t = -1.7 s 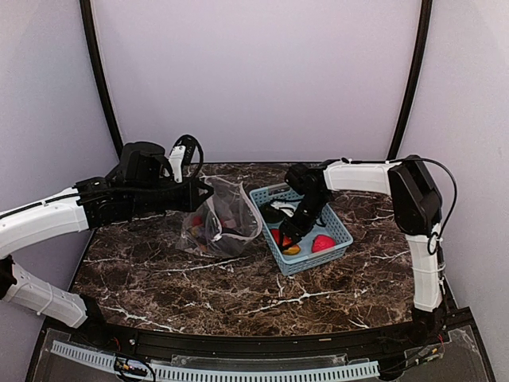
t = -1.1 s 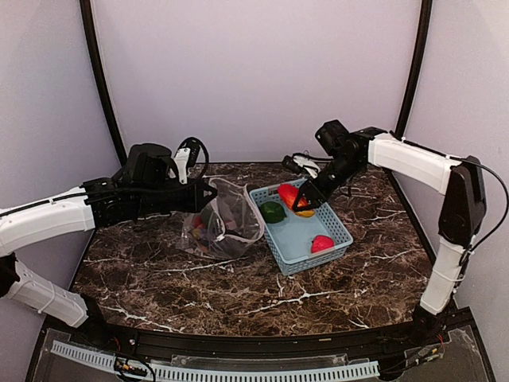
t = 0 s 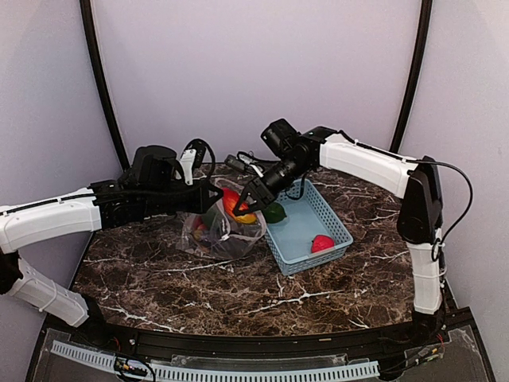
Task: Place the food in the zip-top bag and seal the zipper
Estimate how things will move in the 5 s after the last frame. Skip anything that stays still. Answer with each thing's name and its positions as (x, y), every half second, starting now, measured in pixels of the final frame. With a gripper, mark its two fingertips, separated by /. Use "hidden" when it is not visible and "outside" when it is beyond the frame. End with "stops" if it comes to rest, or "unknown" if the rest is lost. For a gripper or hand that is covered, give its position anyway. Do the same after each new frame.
clear zip-top bag: (223, 222) (223, 221) (223, 220) (224, 224) (225, 230) (223, 227) (222, 228) (231, 211) (212, 209) (221, 209) (226, 210)
red-orange mango: (238, 207) (237, 220) (235, 232) (235, 239) (235, 250) (230, 247) (231, 248) (225, 234) (205, 231) (214, 236) (218, 238)
robot's left gripper: (221, 193)/(221, 193) (222, 194)/(222, 194) (221, 193)/(221, 193) (220, 191)/(220, 191) (219, 204)/(219, 204) (206, 182)/(206, 182) (215, 194)/(215, 194) (212, 199)/(212, 199) (197, 170)/(197, 170) (208, 194)/(208, 194) (209, 191)/(209, 191)
robot's right gripper: (235, 214)/(239, 210) (230, 213)/(238, 206) (254, 214)/(261, 203) (262, 221)/(269, 212) (259, 195)/(259, 195) (255, 195)/(261, 189) (256, 227)/(261, 224) (243, 180)/(243, 180) (240, 182)/(240, 182) (239, 188)/(241, 186) (281, 160)/(285, 158)

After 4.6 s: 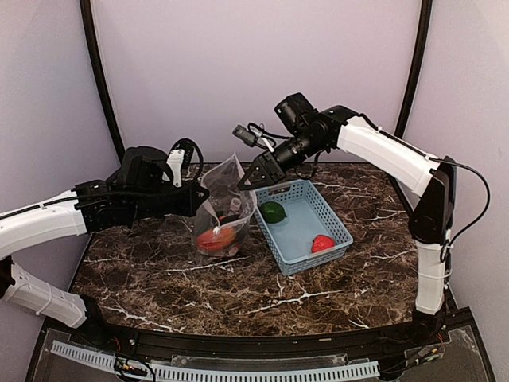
green avocado: (272, 212) (272, 212) (272, 212) (273, 212) (274, 212) (283, 206) (289, 159) (270, 158) (242, 175) (230, 216) (222, 216)
robot's left gripper: (208, 193)/(208, 193) (209, 191)/(209, 191) (211, 181)/(211, 181) stops
robot's right gripper: (240, 188)/(243, 185) (290, 158)/(294, 155) (290, 198)/(295, 191) (279, 205)/(286, 195) (269, 217)/(276, 205) (275, 215)/(281, 208) (293, 159)/(297, 151) (260, 167)/(258, 160) (241, 182)/(240, 176) (235, 178)/(236, 167) (257, 198)/(263, 188)

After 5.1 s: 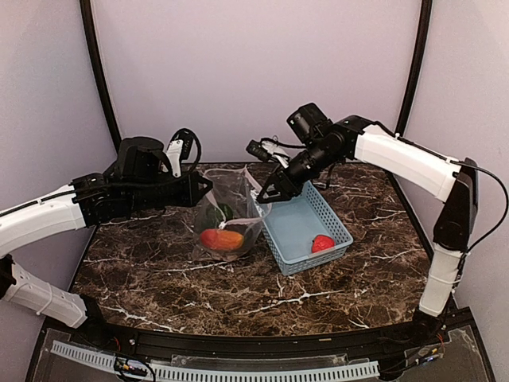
red tomato-like fruit: (323, 244) (323, 244) (323, 244) (323, 244) (323, 244) (323, 244) (323, 245) (321, 244) (316, 234) (301, 195) (275, 152)
robot's right gripper: (258, 201)/(262, 195) (255, 181)/(255, 180) (260, 170)/(266, 159) (300, 198)/(303, 180) (321, 236)/(322, 221) (322, 247)/(324, 232) (323, 251)/(326, 237) (323, 249)/(325, 237) (318, 242)/(321, 231) (301, 197)/(303, 187) (281, 150)/(279, 142)

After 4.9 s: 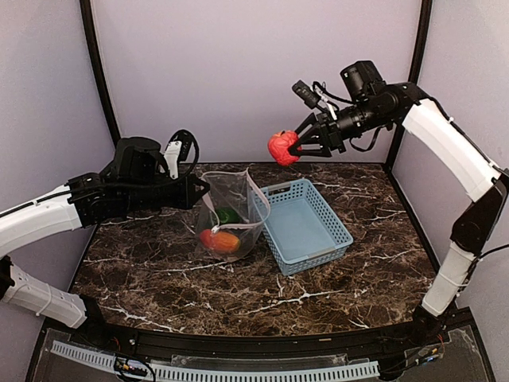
clear zip-top bag: (230, 214) (230, 214) (229, 214) (230, 214) (232, 213) (235, 216) (240, 222) (243, 227) stops
red-orange mango: (220, 241) (220, 241) (220, 242) (221, 241) (223, 240) (227, 244) (229, 249) (229, 254) stops
green avocado: (226, 219) (226, 219) (226, 219) (226, 218) (226, 216) (233, 220) (241, 226) (244, 231) stops
red tomato-like fruit: (284, 147) (248, 166) (234, 202) (220, 218) (215, 217) (220, 222) (223, 227) stops
robot's left gripper: (208, 187)/(208, 187) (208, 186)/(208, 186) (207, 186)/(207, 186) (207, 187)/(207, 187) (212, 187)/(212, 187) (215, 176)/(215, 176) (222, 193)/(222, 193) (225, 196)/(225, 196) (230, 198)/(230, 199) (232, 200)/(232, 200) (229, 195)/(229, 195)
robot's right gripper: (289, 152)/(288, 143) (251, 172)/(250, 162) (239, 188)/(243, 174) (251, 180)/(257, 164) (257, 192)/(258, 191) (251, 177)/(251, 177) (261, 180)/(261, 174) (288, 180)/(284, 169) (277, 186)/(272, 175) (269, 195)/(264, 184) (272, 201)/(268, 193)

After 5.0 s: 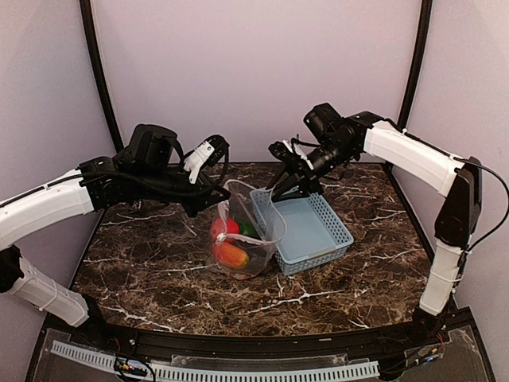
clear zip-top bag: (246, 229) (241, 229) (243, 231) (243, 231) (245, 229) (245, 227) (245, 223) (249, 220) (256, 233) stops
red-orange mango: (230, 254) (226, 255) (227, 254) (227, 252) (227, 252) (227, 251) (224, 245) (219, 234) (224, 242) stops
green avocado: (245, 232) (245, 232) (246, 229) (245, 228) (245, 226) (244, 225) (247, 222) (260, 223) (269, 241) stops
red tomato-like fruit: (224, 230) (224, 230) (225, 229) (225, 229) (224, 228) (224, 227) (227, 223) (241, 218) (246, 235) stops
light blue plastic basket: (301, 226) (301, 226) (301, 226) (301, 226) (301, 226) (301, 226) (303, 226) (311, 225) stops
robot's left gripper: (229, 195)/(229, 195) (218, 187)/(229, 202) (177, 205)/(188, 225) (206, 236)/(214, 257) (216, 232)/(222, 246) (216, 232)/(222, 244) (213, 229)/(215, 231) (200, 215)/(200, 216) (213, 218)/(213, 218) (216, 215)/(216, 215) (218, 213)/(218, 214)
robot's right gripper: (272, 201)/(268, 192) (269, 194)/(268, 194) (275, 191)/(275, 190) (278, 189)/(278, 189) (279, 188)/(278, 188) (281, 187)/(281, 187) (284, 185)/(284, 185) (300, 185)/(300, 185) (306, 190)/(300, 179) (254, 187)/(248, 173) (223, 195)/(219, 181)

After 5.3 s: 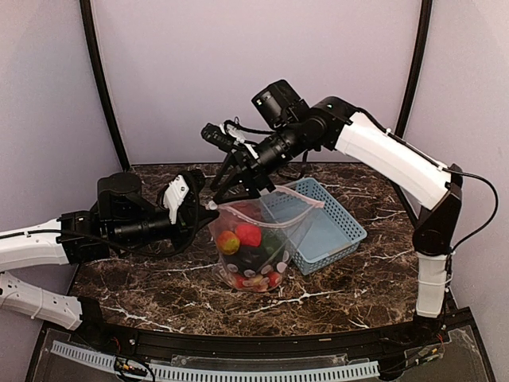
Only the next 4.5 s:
clear zip-top bag: (259, 235) (259, 235) (259, 236) (257, 236) (252, 237) (247, 235) (247, 234) (247, 233) (247, 233) (241, 223)
red-orange mango: (227, 242) (227, 241) (226, 241) (225, 241) (220, 238) (218, 235) (218, 234) (218, 234) (217, 233) (212, 225)
green avocado: (270, 242) (270, 242) (269, 241) (268, 242) (264, 240) (260, 237) (260, 235) (259, 234) (258, 234) (253, 227)
red tomato-like fruit: (248, 234) (248, 234) (247, 234) (246, 235) (242, 233) (239, 229) (239, 229) (239, 228) (238, 229) (233, 224)
robot's left gripper: (218, 213)/(218, 214) (217, 213)/(217, 213) (217, 212)/(217, 213) (213, 212)/(214, 212) (206, 207)/(206, 207) (204, 203)/(204, 203) (202, 203)/(202, 204) (200, 204)/(200, 204) (199, 205)/(199, 205) (195, 197)/(195, 197)
robot's right gripper: (215, 201)/(213, 190) (216, 209)/(212, 195) (212, 208)/(211, 202) (212, 208)/(211, 206) (224, 200)/(223, 198) (245, 195)/(245, 193) (268, 193)/(268, 191) (287, 193)/(287, 191) (298, 194)/(298, 192) (291, 183)/(291, 182)

